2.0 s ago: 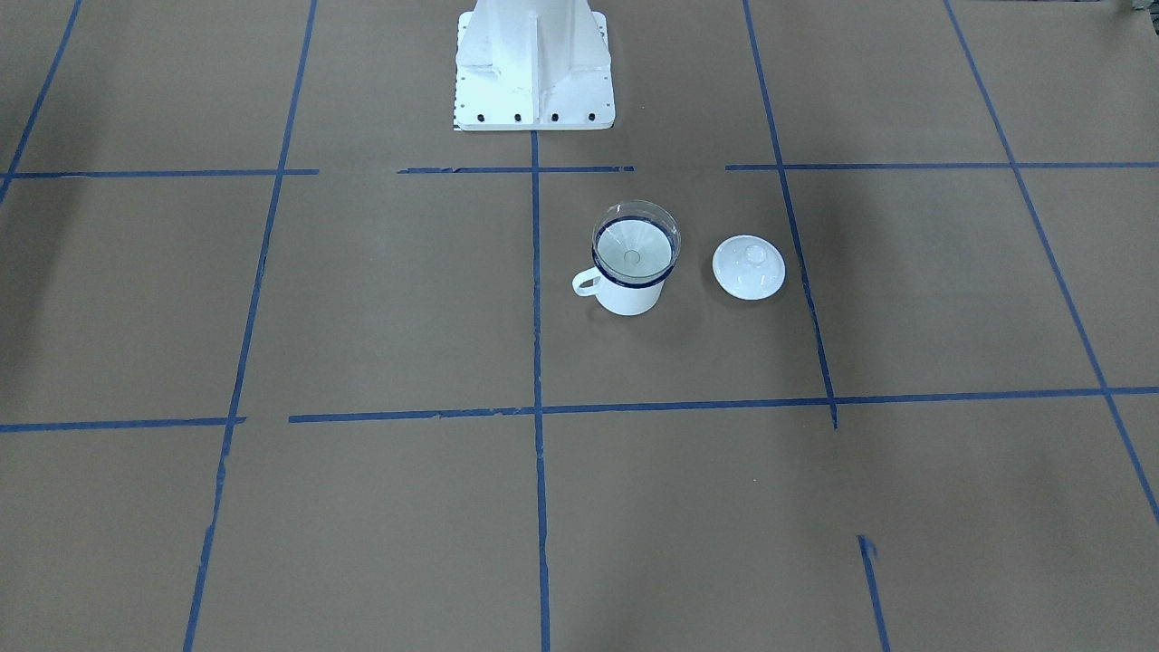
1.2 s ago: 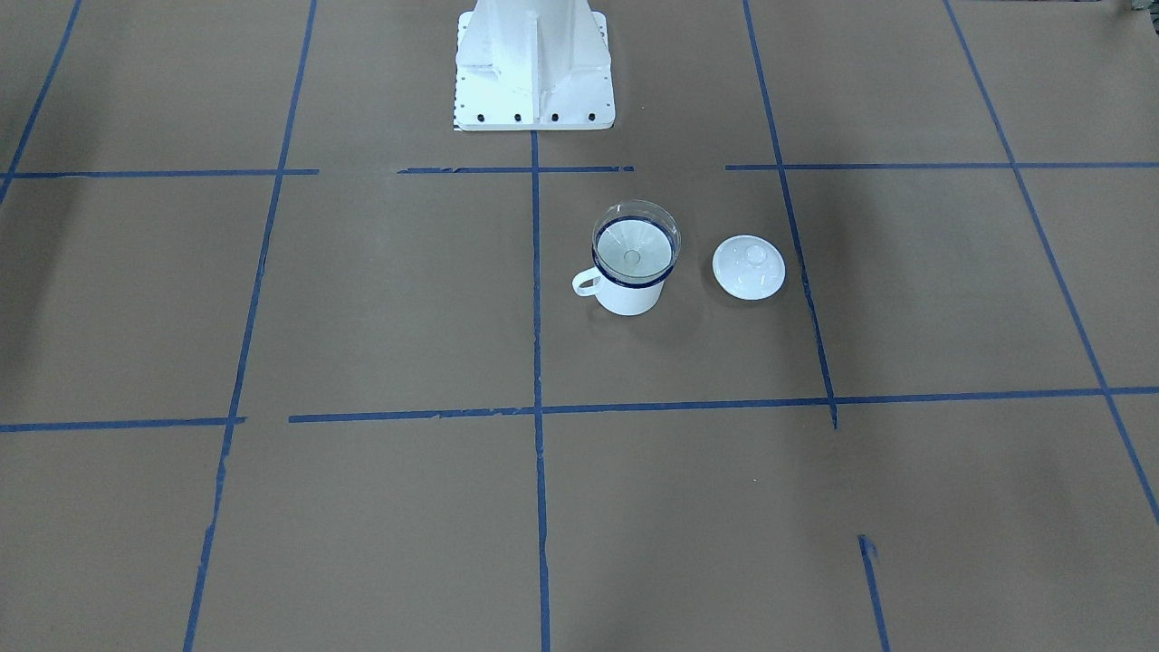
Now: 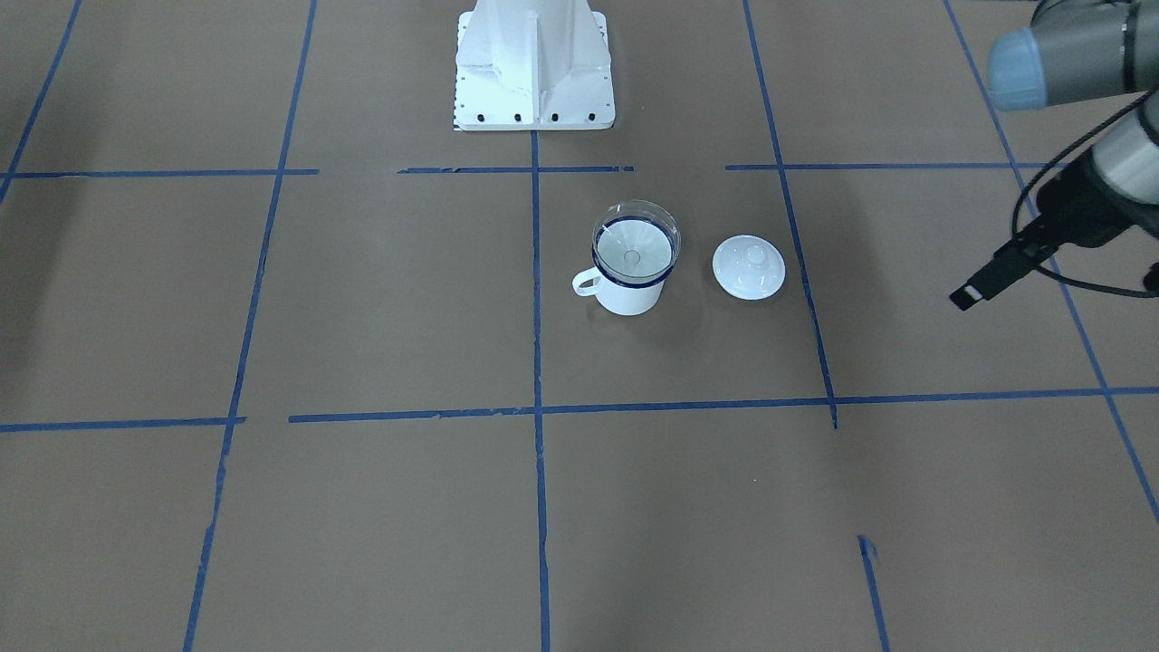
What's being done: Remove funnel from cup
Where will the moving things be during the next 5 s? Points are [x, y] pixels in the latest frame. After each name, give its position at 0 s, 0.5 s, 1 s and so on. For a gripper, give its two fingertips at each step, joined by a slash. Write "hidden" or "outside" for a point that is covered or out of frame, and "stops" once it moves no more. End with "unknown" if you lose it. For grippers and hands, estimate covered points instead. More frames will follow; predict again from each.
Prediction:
clear plastic funnel: [636, 244] [636, 244] [636, 244] [636, 243] [639, 239] [641, 234] [652, 235] [674, 243] [695, 251] [732, 350] [770, 478]
robot's left gripper: [962, 269]/[925, 305] [809, 249]/[778, 299] [704, 234]/[673, 288] [662, 236]/[631, 287] [649, 248]/[621, 291] [639, 253]/[620, 282] [623, 264]/[622, 266] [617, 256]/[615, 258] [655, 259]/[654, 261] [713, 378]/[712, 380] [778, 521]/[777, 523]

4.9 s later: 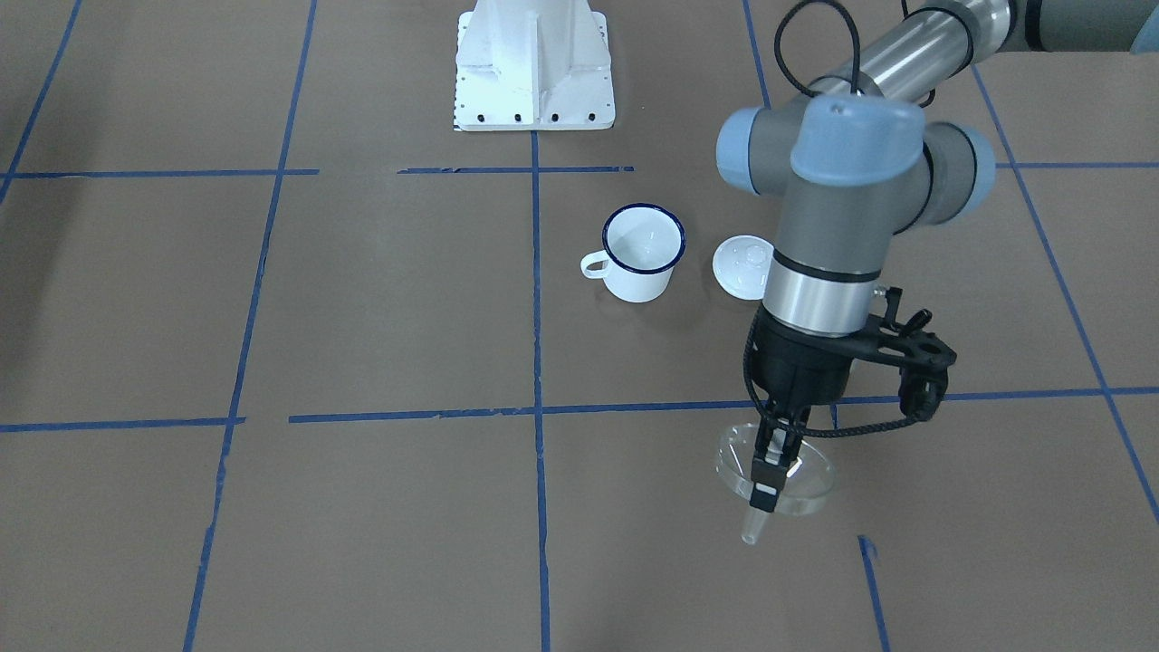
clear plastic funnel: [771, 478] [759, 477] [747, 477] [742, 480] [737, 483] [732, 485] stops
robot's left gripper: [768, 510]/[768, 512] [774, 522]/[773, 524] [739, 496]/[738, 497] [739, 489]/[738, 491] [733, 484]/[731, 488] [749, 456]/[734, 482] [773, 374]/[736, 406] [817, 301]/[765, 324] [796, 266]/[738, 279] [785, 251]/[731, 263] [784, 252]/[737, 263]

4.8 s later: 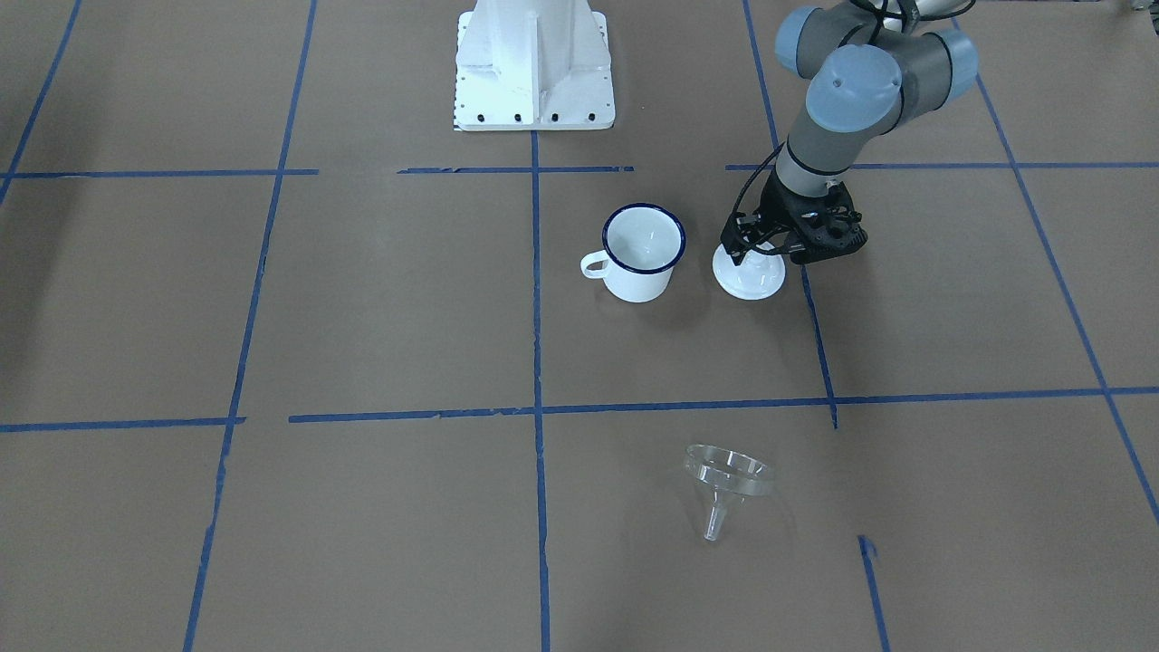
white round lid: [748, 266] [748, 266] [748, 266] [748, 262] [748, 255] [748, 248] [733, 241] [700, 232] [667, 223] [659, 227] [650, 231]
robot's left gripper: [785, 251]/[735, 262] [783, 254]/[739, 264] [780, 257]/[740, 266] [772, 253]/[738, 261] [763, 255]/[743, 260] [762, 250]/[742, 255] [753, 210]/[730, 215] [707, 196]/[683, 203] [672, 206]/[648, 213] [663, 210]/[640, 217] [660, 215]/[637, 222]

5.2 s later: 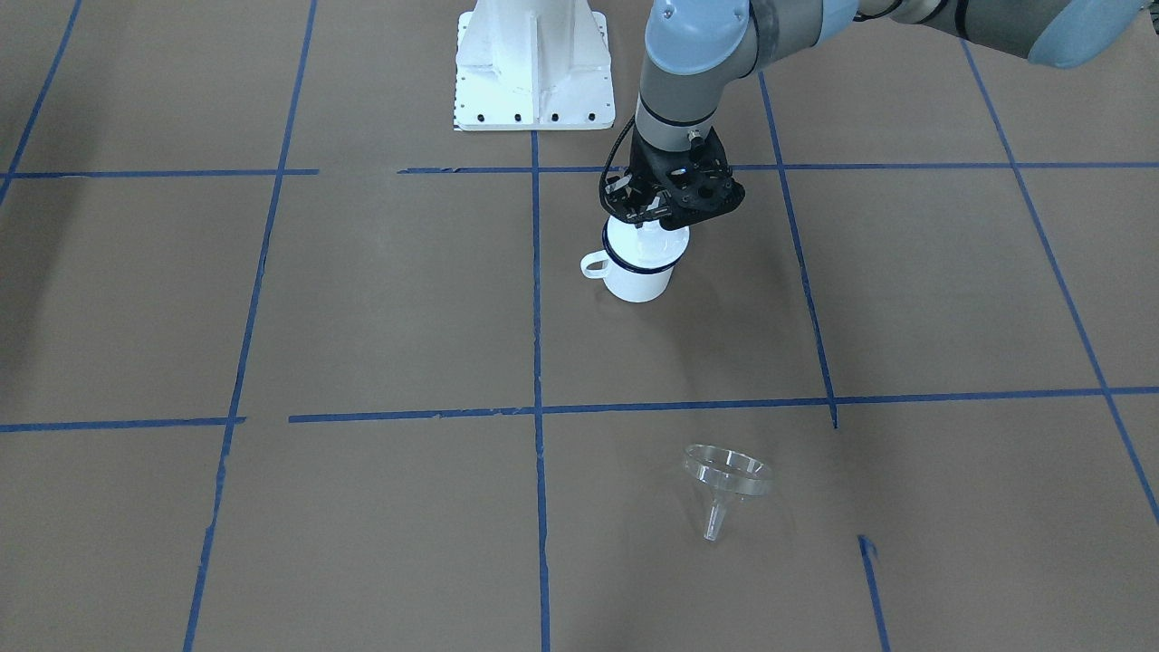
robot's left gripper: [660, 216]/[637, 223] [660, 219]/[637, 226] [657, 217]/[634, 224] [657, 216]/[634, 223] [667, 212]/[624, 224] [721, 234]/[668, 247] [952, 280]/[887, 286] outside outside outside outside

